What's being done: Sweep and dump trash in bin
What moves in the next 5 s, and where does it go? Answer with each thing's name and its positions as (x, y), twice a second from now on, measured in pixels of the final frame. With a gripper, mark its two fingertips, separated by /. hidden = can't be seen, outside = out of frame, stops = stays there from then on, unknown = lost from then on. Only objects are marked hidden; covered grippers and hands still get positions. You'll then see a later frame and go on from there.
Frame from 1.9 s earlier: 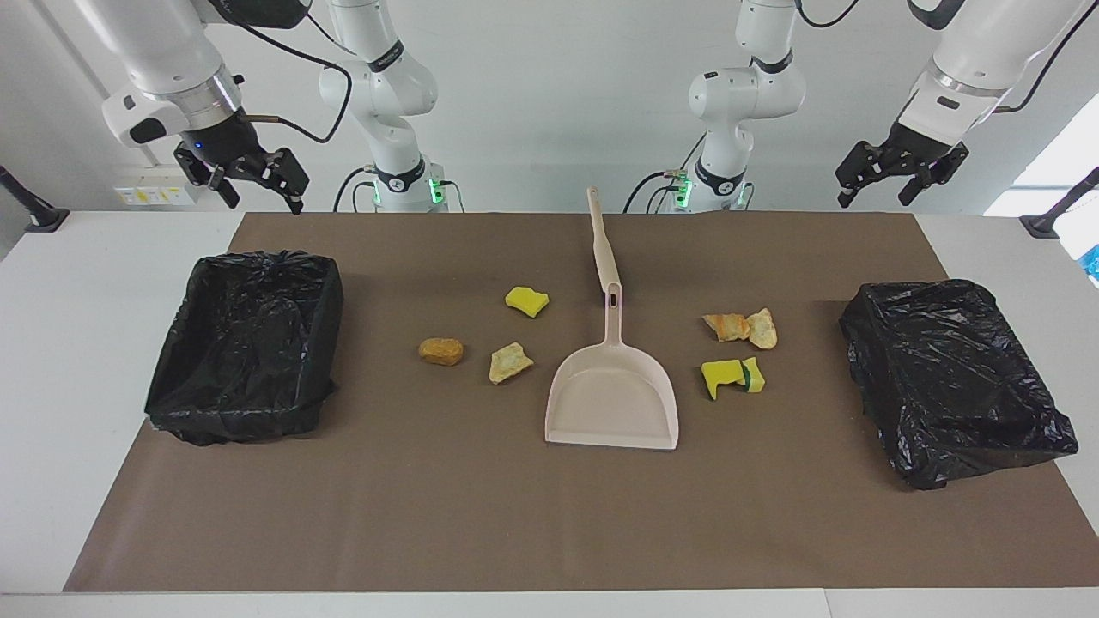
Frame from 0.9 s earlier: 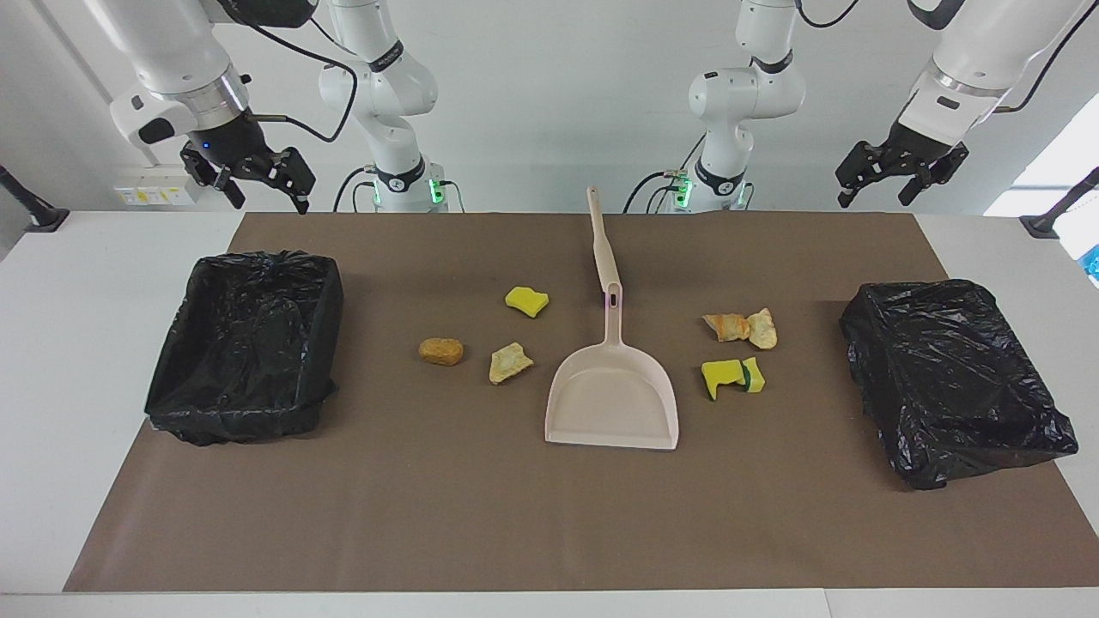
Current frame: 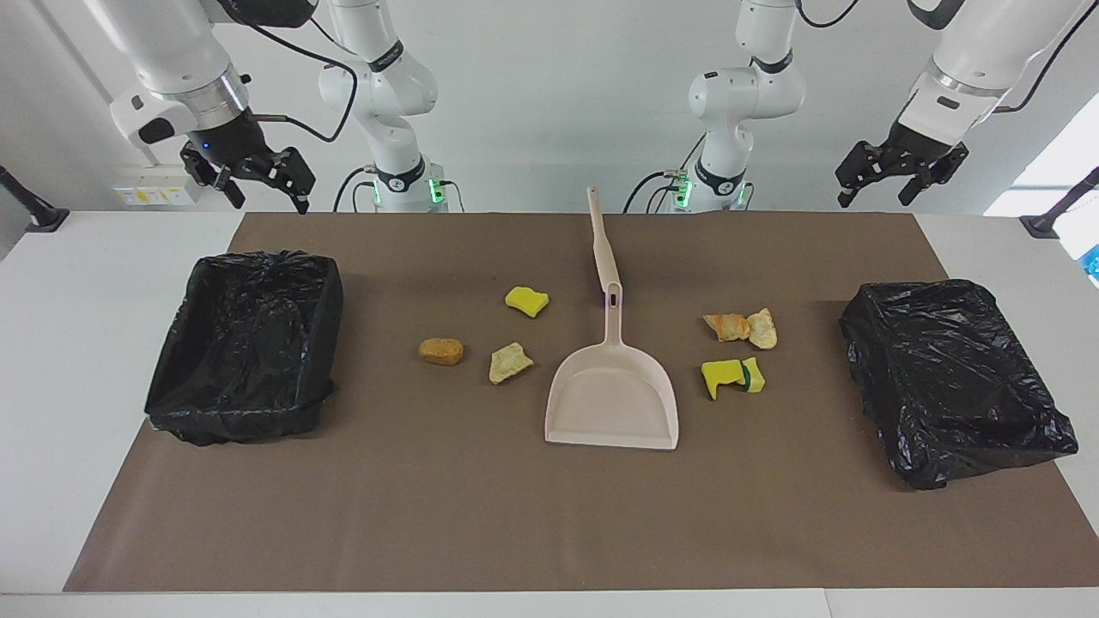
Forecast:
robot's left gripper: (846, 203)/(902, 200) (846, 203)/(902, 200) (846, 203)/(902, 200) (845, 203)/(902, 200) (772, 199)/(829, 198) (647, 210)/(696, 204) (587, 213)/(629, 208) (575, 214)/(614, 211) stops

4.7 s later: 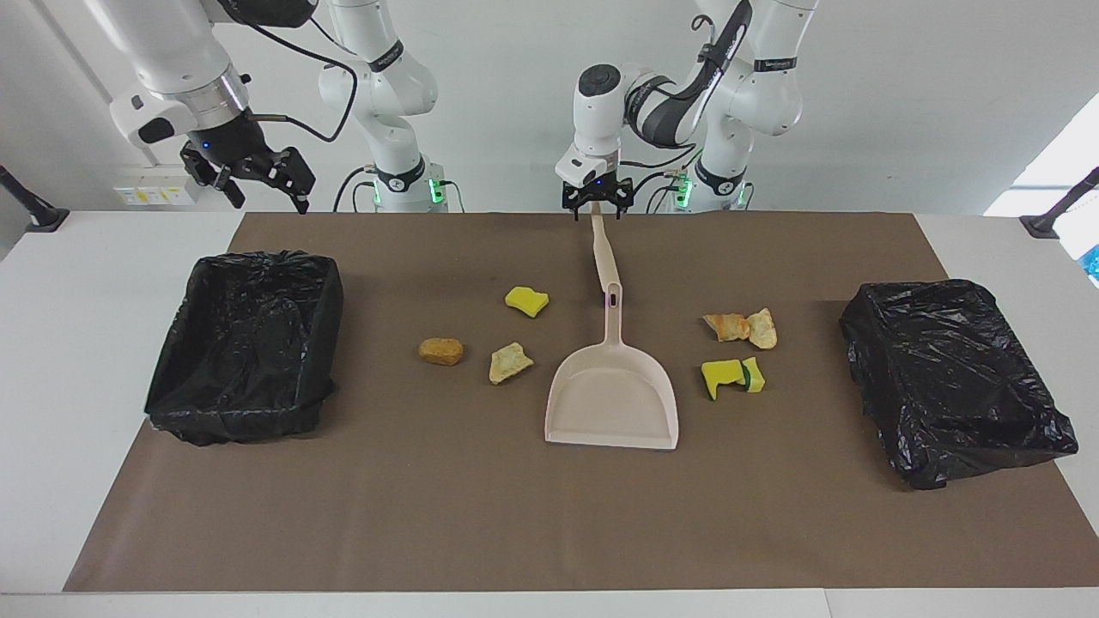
beige hand brush with black bristles: (603, 247) (603, 248) (604, 248) (632, 243) (706, 239) (781, 271) (819, 292) (826, 302) (825, 302) stops
robot's left gripper: (575, 216)/(613, 215) (578, 220)/(612, 218) (592, 221)/(603, 221) (618, 209)/(629, 208) (698, 185)/(711, 184) (759, 238)/(772, 236) (793, 247)/(805, 246) (798, 261)/(810, 260) (795, 261)/(807, 259) stops
robot's right gripper: (240, 203)/(300, 209) (239, 203)/(299, 209) (241, 200)/(301, 206) (252, 211)/(313, 215) (330, 279)/(388, 281) (465, 326)/(518, 328) (547, 317)/(597, 319) (580, 317)/(627, 316) (593, 311)/(633, 308) (598, 314)/(624, 313) (600, 318)/(616, 317)

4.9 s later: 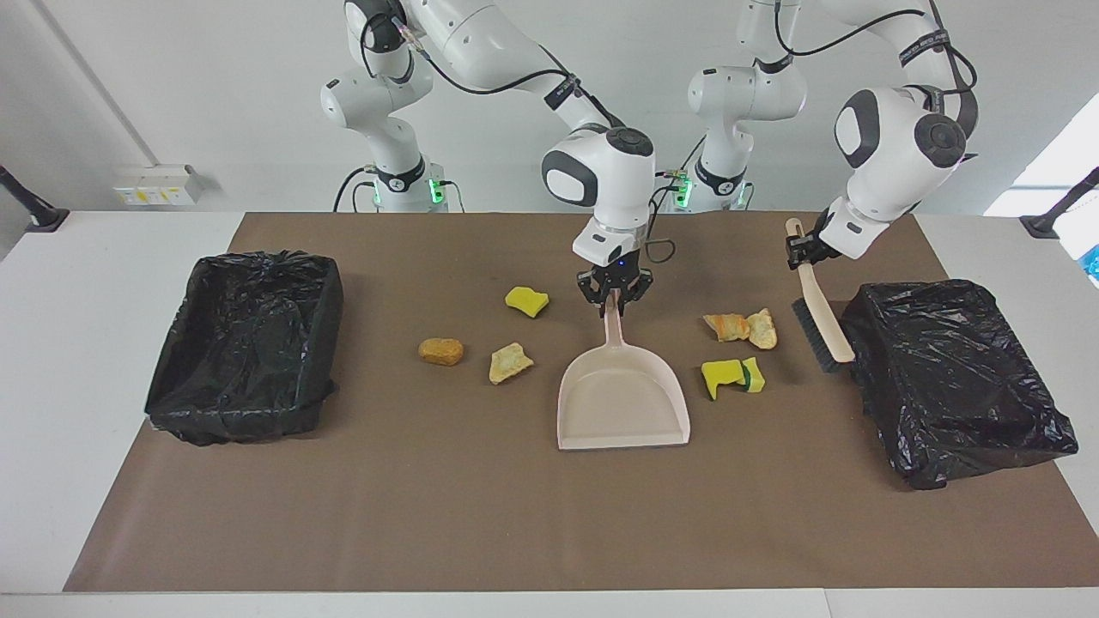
beige dustpan: (622, 386) (595, 413) (581, 411) (579, 381) (572, 354) (572, 345) stops
beige hand brush with black bristles: (819, 306) (809, 311) (790, 315) (767, 316) (750, 320) (729, 323) (666, 306) (640, 288) (685, 286) (671, 266) (650, 271)
notched yellow sponge piece: (721, 376) (721, 376) (721, 376) (721, 376) (717, 377) (697, 379) (621, 367) (581, 360) (586, 359) stops
narrow yellow-green sponge piece: (752, 374) (752, 374) (752, 374) (752, 374) (749, 376) (727, 377) (652, 361) (617, 347) (623, 340) stops
striped croissant piece: (726, 326) (726, 326) (726, 326) (708, 328) (701, 327) (694, 325) (651, 304) (625, 290) stops
rounded bread piece: (761, 328) (761, 328) (761, 328) (743, 329) (733, 331) (718, 331) (674, 319) (639, 309) (637, 307) (640, 307) (631, 315)
robot's left gripper: (793, 264)/(804, 263) (782, 271)/(794, 268) (765, 281)/(775, 277) (735, 279)/(746, 276) (729, 283)/(740, 280) (698, 287)/(710, 286) (641, 268)/(653, 269) (628, 249)/(640, 250) (674, 231)/(686, 231) (643, 230)/(653, 227) (607, 240)/(617, 237)
robot's right gripper: (601, 317)/(617, 316) (565, 333)/(582, 332) (517, 339)/(531, 332) (504, 347)/(510, 334) (494, 340)/(495, 326) stops

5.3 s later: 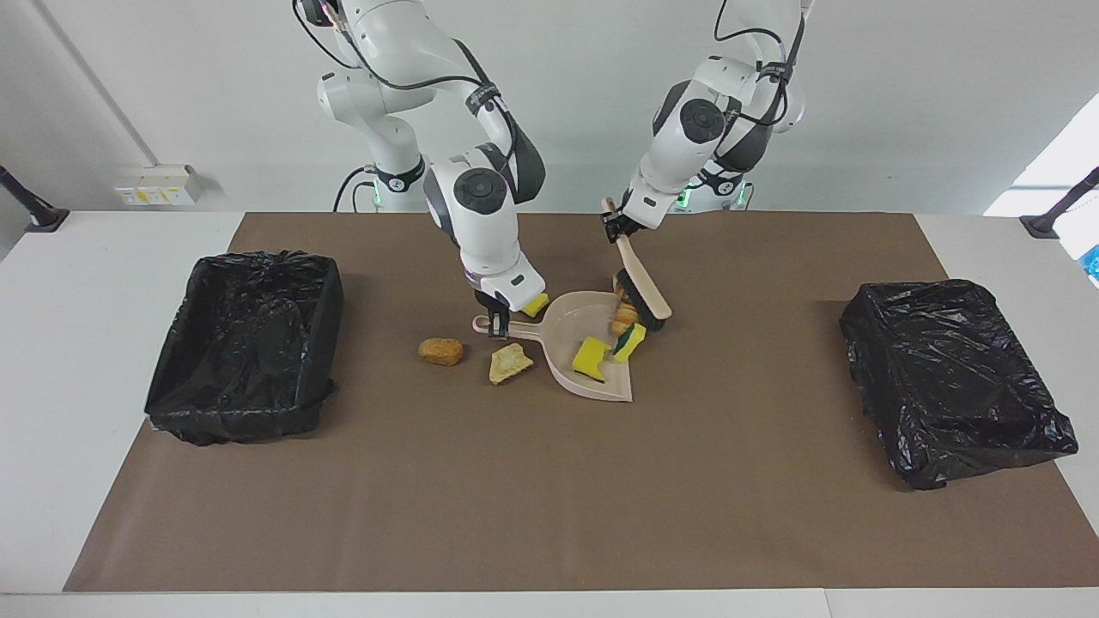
beige dustpan: (575, 343) (561, 347) (556, 341) (555, 328) (554, 328) (553, 328) (553, 330) (555, 330) (555, 330) (562, 338) (568, 343)
beige hand brush with black bristles: (637, 275) (638, 264) (649, 252) (632, 263) (619, 275) (607, 283) (628, 291) (648, 314) (628, 308) (603, 297) (606, 296)
notched yellow sponge piece: (589, 357) (575, 361) (570, 357) (568, 345) (568, 345) (569, 345) (570, 347) (572, 348) (568, 348) (556, 351) (551, 355)
narrow yellow-green sponge piece: (629, 342) (613, 354) (608, 350) (603, 342) (604, 351) (603, 355) (612, 355) (615, 355) (606, 354) (577, 344) (563, 336)
striped croissant piece: (625, 299) (622, 295) (625, 292) (621, 296) (608, 302) (602, 302) (604, 303) (616, 307) (610, 306) (600, 311) (593, 317)
rounded bread piece: (625, 319) (612, 328) (612, 326) (612, 323) (609, 329) (608, 332) (608, 333) (610, 333) (601, 330) (589, 336) (584, 343)
robot's left gripper: (593, 244)/(604, 242) (617, 221)/(627, 217) (608, 214)/(617, 209) (600, 232)/(609, 228) (590, 242)/(600, 240) (578, 235)/(589, 235) (617, 256)/(629, 255) (630, 273)/(641, 273) (592, 259)/(603, 259) (569, 249)/(580, 249) (584, 257)/(595, 257)

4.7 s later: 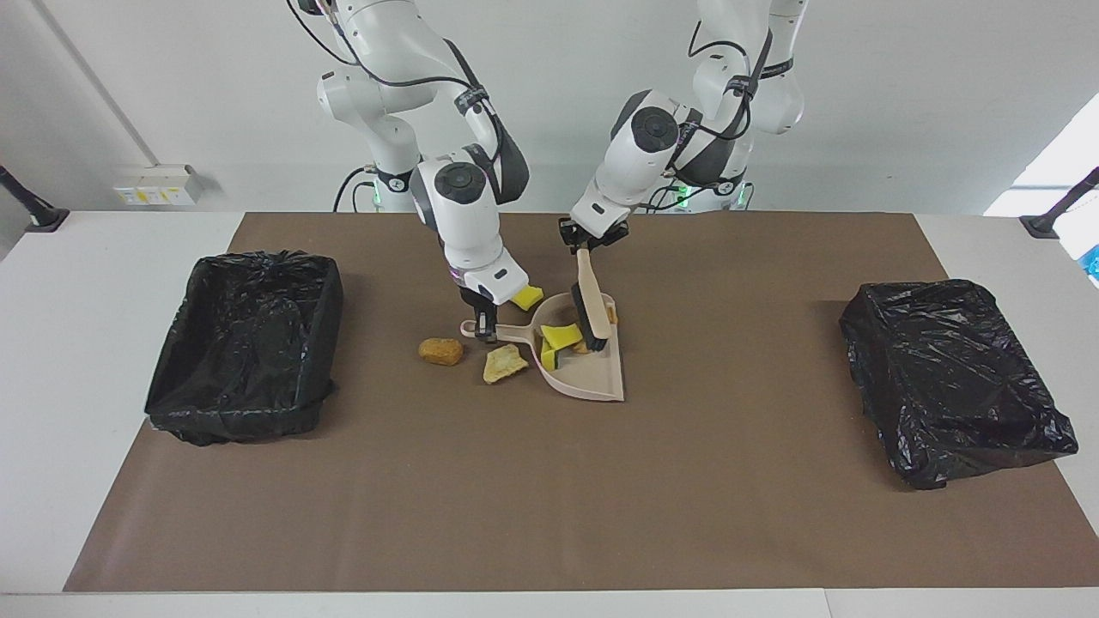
beige dustpan: (567, 343) (567, 341) (542, 334) (467, 326) (417, 322) (284, 305) (208, 295) (191, 292) (180, 289) (210, 288) (312, 332)
beige hand brush with black bristles: (591, 292) (627, 288) (669, 257) (651, 234) (634, 230) (599, 251) (582, 264) (582, 271) stops
notched yellow sponge piece: (549, 354) (550, 353) (525, 345) (442, 339) (389, 335) (255, 315) (181, 304) (192, 311) (211, 327) (264, 375) (264, 376)
narrow yellow-green sponge piece: (561, 336) (562, 334) (539, 324) (457, 314) (406, 310) (274, 290) (205, 284) (227, 314) (243, 337) (230, 330) (230, 330)
striped croissant piece: (596, 316) (593, 315) (577, 304) (505, 292) (459, 287) (333, 275) (263, 270) (272, 283) (280, 294) stops
rounded bread piece: (584, 342) (583, 341) (561, 332) (487, 323) (438, 317) (309, 301) (239, 293) (251, 305) (260, 322) (256, 352) (256, 352)
robot's left gripper: (572, 251)/(584, 251) (601, 243)/(613, 243) (666, 200)/(679, 200) (641, 186)/(653, 187) (588, 213)/(600, 213) (567, 226)/(578, 225) (569, 235)/(580, 235) (568, 242)/(581, 242) (556, 243)/(597, 241) (605, 270)/(650, 263) (697, 278)/(744, 272)
robot's right gripper: (490, 343)/(491, 330) (492, 344)/(493, 330) (455, 326)/(457, 311) (358, 318)/(363, 303) (251, 307)/(259, 292) (123, 279)/(133, 264) (87, 280)/(95, 265) (54, 259)/(61, 242) (48, 245)/(54, 227) (98, 254)/(107, 237) (215, 281)/(229, 267)

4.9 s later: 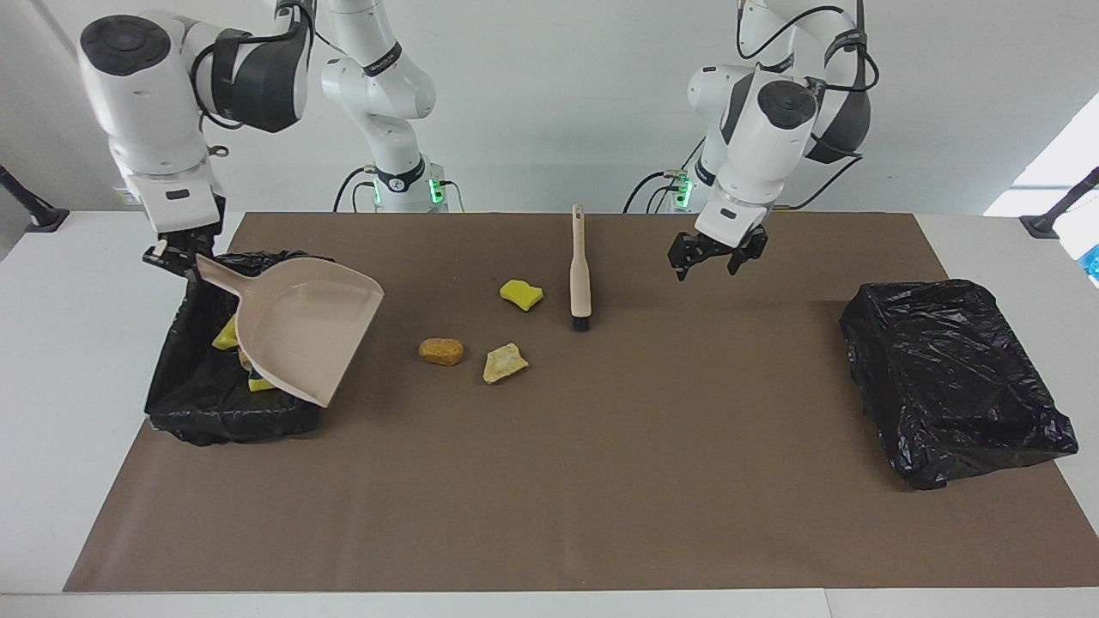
beige dustpan: (300, 324) (387, 380) (445, 417) (514, 448) (573, 459) (582, 463) stops
beige hand brush with black bristles: (580, 278) (580, 278) (580, 278) (580, 278) (580, 278) (580, 278) (580, 278) (580, 278) (580, 278) (573, 277) (555, 275)
robot's left gripper: (685, 277)/(732, 272) (771, 271)/(819, 268) (818, 220)/(871, 219) (827, 194)/(882, 194) (827, 196)/(883, 196) (827, 189)/(882, 189) (827, 187)/(883, 188) (832, 179)/(889, 180) (836, 180)/(893, 180) stops
robot's right gripper: (198, 278)/(211, 264) (315, 302)/(333, 292) (424, 340)/(443, 336) (529, 366)/(546, 365) (568, 380)/(589, 381) (551, 358)/(602, 358) (556, 282)/(604, 281) (554, 248)/(596, 250) (556, 242)/(593, 244) (569, 242)/(585, 243) (549, 235)/(561, 236)

